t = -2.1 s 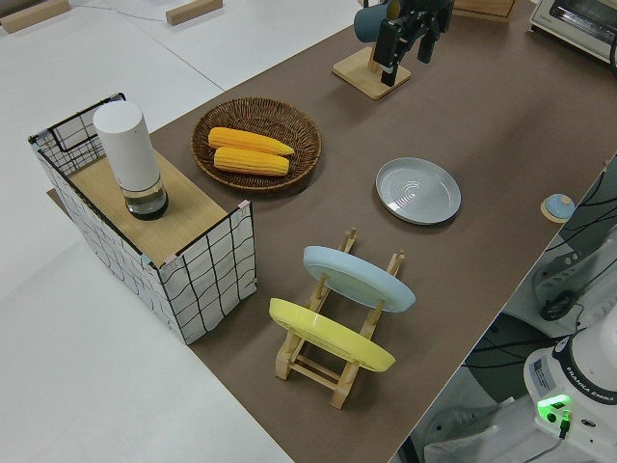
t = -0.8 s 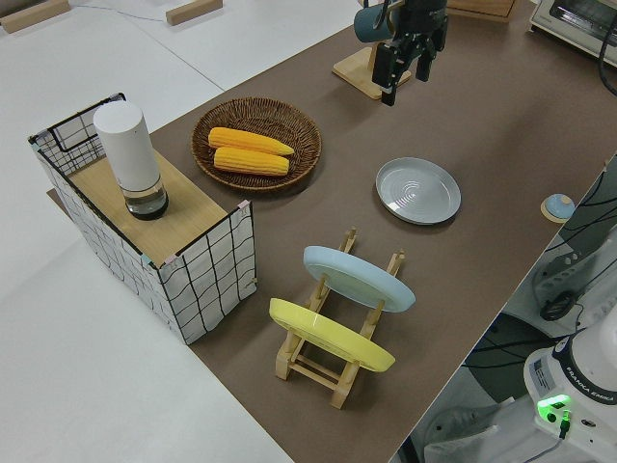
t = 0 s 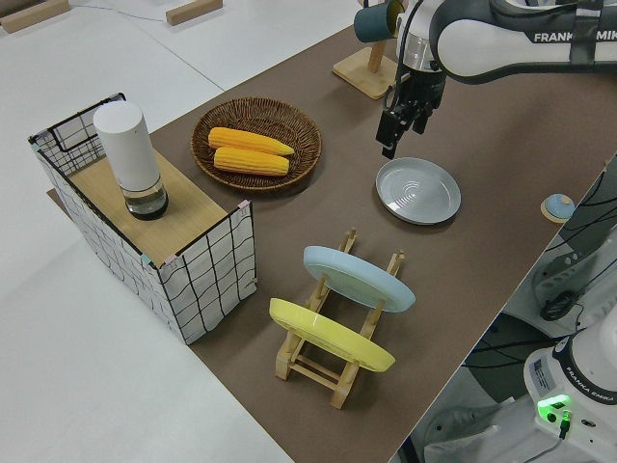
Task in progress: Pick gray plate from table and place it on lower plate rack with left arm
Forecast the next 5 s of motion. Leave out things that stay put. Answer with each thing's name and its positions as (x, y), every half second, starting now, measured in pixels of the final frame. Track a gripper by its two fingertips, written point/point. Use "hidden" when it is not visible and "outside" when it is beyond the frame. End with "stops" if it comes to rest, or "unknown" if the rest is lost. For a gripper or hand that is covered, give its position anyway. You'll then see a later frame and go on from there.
gray plate: (418, 191) (418, 191) (418, 191) (418, 191) (418, 191) (415, 185) (411, 178) (416, 155) (425, 120) (418, 132) (405, 160)
robot gripper: (388, 157)/(417, 133) (388, 195)/(414, 170) (386, 218)/(410, 194) (387, 223)/(407, 201) (389, 226)/(405, 206) (391, 212)/(402, 198) (393, 198)/(399, 190) (397, 171)/(401, 165) (402, 135)/(406, 128) (396, 138)/(400, 132) (385, 156)/(389, 151)

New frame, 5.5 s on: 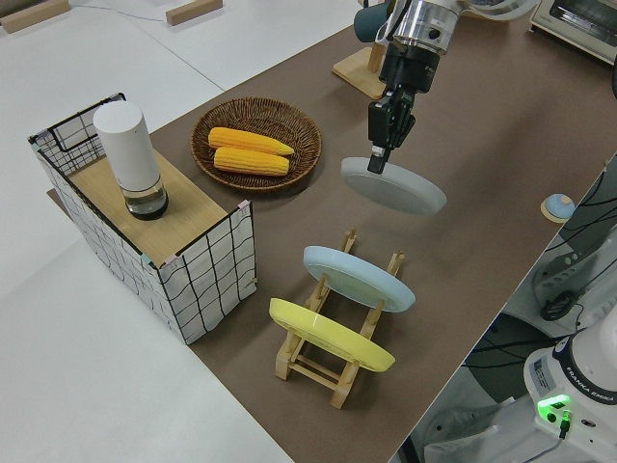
gray plate: (393, 186) (392, 200) (391, 214) (389, 227) (384, 232) (380, 236) stops
robot gripper: (374, 173)/(379, 168) (377, 183)/(382, 180) (381, 194)/(384, 191) (383, 203)/(386, 202) (379, 203)/(385, 209) (376, 202)/(385, 214) (378, 191)/(391, 203) (383, 167)/(400, 162) (383, 142)/(407, 126) (381, 114)/(412, 96) (378, 87)/(416, 65)

